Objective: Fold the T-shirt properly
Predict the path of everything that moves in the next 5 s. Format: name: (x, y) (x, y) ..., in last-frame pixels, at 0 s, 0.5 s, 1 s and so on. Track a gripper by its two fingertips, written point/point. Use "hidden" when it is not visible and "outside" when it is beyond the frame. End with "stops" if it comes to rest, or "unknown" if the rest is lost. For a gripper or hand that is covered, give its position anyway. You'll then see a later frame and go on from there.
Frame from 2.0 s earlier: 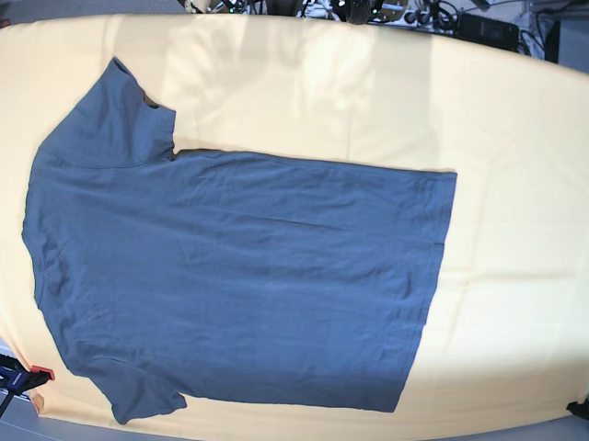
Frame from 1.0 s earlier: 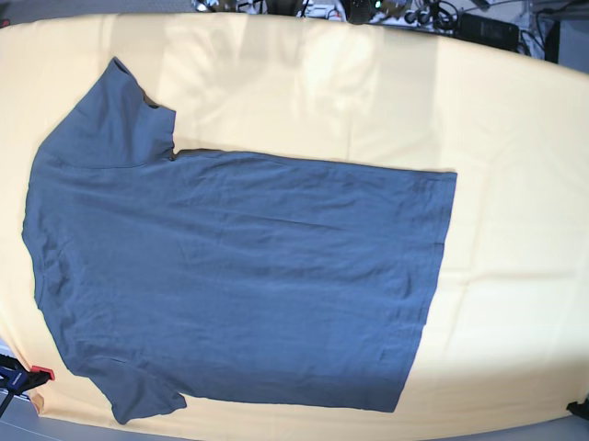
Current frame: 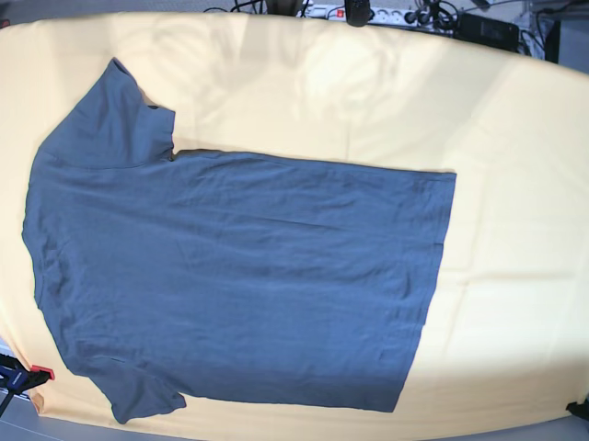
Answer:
blue T-shirt: (224, 266) (224, 266) (224, 266) (224, 266) (224, 266) (224, 266) (223, 267) (223, 268) (225, 262) (230, 222) (234, 183)
robot's left gripper: outside outside (480, 32)/(480, 31) (468, 139)/(467, 138) (453, 154)/(452, 152) (429, 198)/(427, 166) (423, 213)/(423, 192) (424, 202)/(424, 200) (424, 196)/(424, 193) (440, 128)/(441, 126) (445, 63)/(446, 60)
robot's right gripper: outside outside outside/(96, 0) (85, 71)/(84, 72) (136, 97)/(134, 98) (131, 98)/(129, 99) (133, 95)/(128, 99) (142, 81)/(117, 103) (89, 116)/(86, 119) (70, 64)/(67, 67) (71, 24)/(69, 26)

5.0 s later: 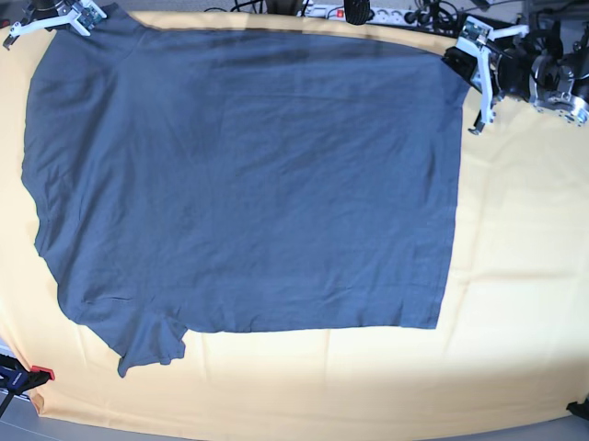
blue T-shirt: (234, 183) (233, 212) (233, 221) (233, 228) (233, 230) (233, 231) (233, 231) (233, 232) (231, 237) stops
robot's left gripper: (445, 63)/(446, 60) (438, 134)/(439, 131) (425, 186)/(425, 184) (420, 213)/(420, 210) (422, 215)/(421, 209) (441, 245)/(434, 222) (430, 166)/(430, 131) (430, 163)/(430, 130) (431, 196)/(429, 165) (457, 199)/(457, 168) (450, 178)/(450, 165)
robot's right gripper: (71, 24)/(69, 26) (69, 119)/(66, 122) (70, 176)/(67, 179) (82, 209)/(80, 212) (89, 218)/(86, 220) (82, 231)/(50, 252) (119, 166)/(94, 197) (134, 114)/(110, 145) (110, 123)/(86, 151) stops

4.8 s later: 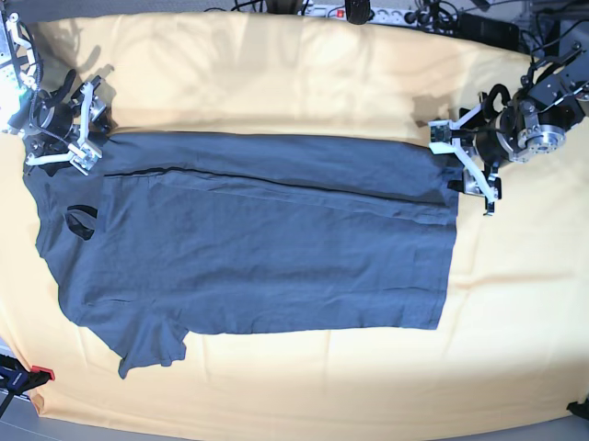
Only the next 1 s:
robot's left gripper: (450, 194)/(449, 162) (450, 173)/(450, 171) (451, 178)/(451, 176)
robot's right gripper: (108, 122)/(85, 150) (94, 128)/(71, 157) (67, 136)/(51, 154)

